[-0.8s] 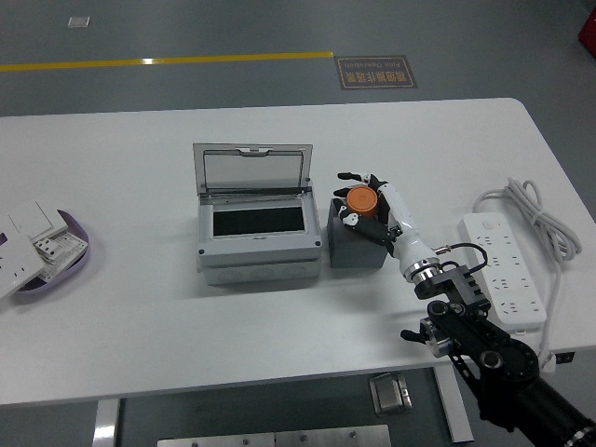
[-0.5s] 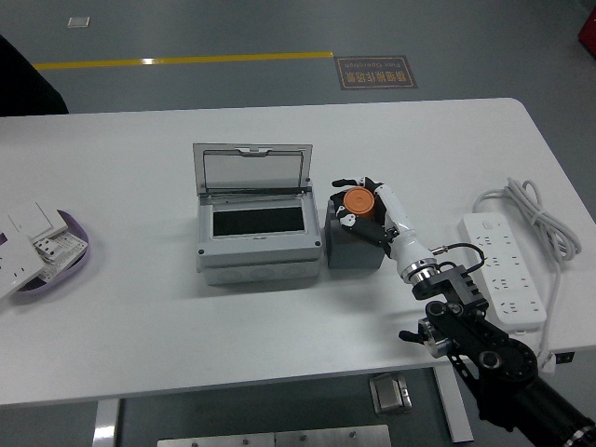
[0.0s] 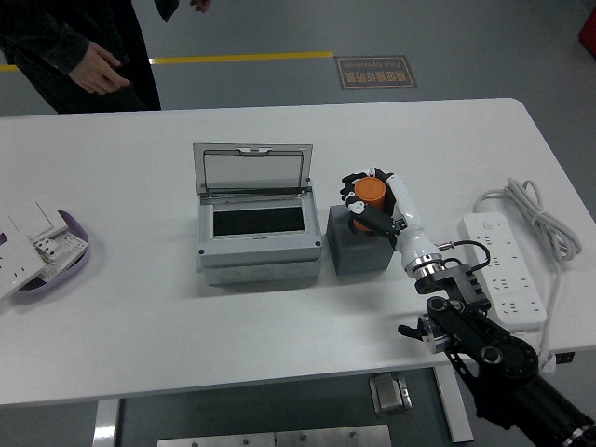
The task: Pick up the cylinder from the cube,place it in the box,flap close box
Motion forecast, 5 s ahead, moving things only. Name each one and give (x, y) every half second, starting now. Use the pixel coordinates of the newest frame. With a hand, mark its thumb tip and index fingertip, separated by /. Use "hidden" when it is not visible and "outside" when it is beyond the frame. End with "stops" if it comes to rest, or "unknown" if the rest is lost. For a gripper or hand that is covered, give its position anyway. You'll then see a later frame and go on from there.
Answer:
orange cylinder: (368, 202) (321, 163) (264, 175) (258, 197) (264, 201) (266, 207) (258, 220) stops
transparent hinged box lid: (253, 170) (253, 170) (253, 170) (253, 170) (254, 171) (254, 172) (254, 173) (253, 176) (254, 180) (256, 196) (259, 214)
black and white robot hand: (349, 196)/(343, 180) (293, 159)/(287, 142) (234, 180)/(226, 171) (232, 208)/(228, 193) (241, 216)/(229, 191) (244, 223)/(228, 190) (225, 212)/(219, 172) (243, 177)/(245, 131) (265, 185)/(267, 142) (280, 194)/(279, 157) (314, 183)/(312, 154)
human hand on the left: (120, 63)/(129, 83) (215, 68)/(223, 90) (217, 147)/(185, 187) (222, 158)/(197, 197) (222, 155)/(198, 197) (223, 153)/(199, 197) (223, 153)/(199, 197) (224, 156)/(198, 196) (224, 158)/(199, 196) (193, 130)/(167, 166) (151, 93)/(124, 127)
human hand on the right: (192, 4)/(202, 11) (303, 74)/(308, 75) (298, 138)/(319, 174) (284, 149)/(316, 189) (285, 150)/(316, 188) (285, 151)/(316, 188) (287, 150)/(316, 191) (285, 151)/(316, 190) (284, 152)/(315, 190) (277, 140)/(301, 169) (267, 124)/(280, 142)

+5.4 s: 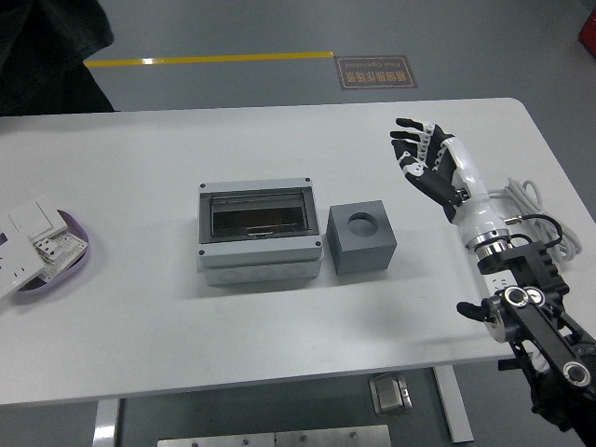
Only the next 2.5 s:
black and white robot hand: (398, 153)/(396, 121) (481, 159)/(484, 126) (495, 166)/(500, 136) (493, 170)/(497, 140) (500, 168)/(505, 137) (508, 165)/(514, 133)

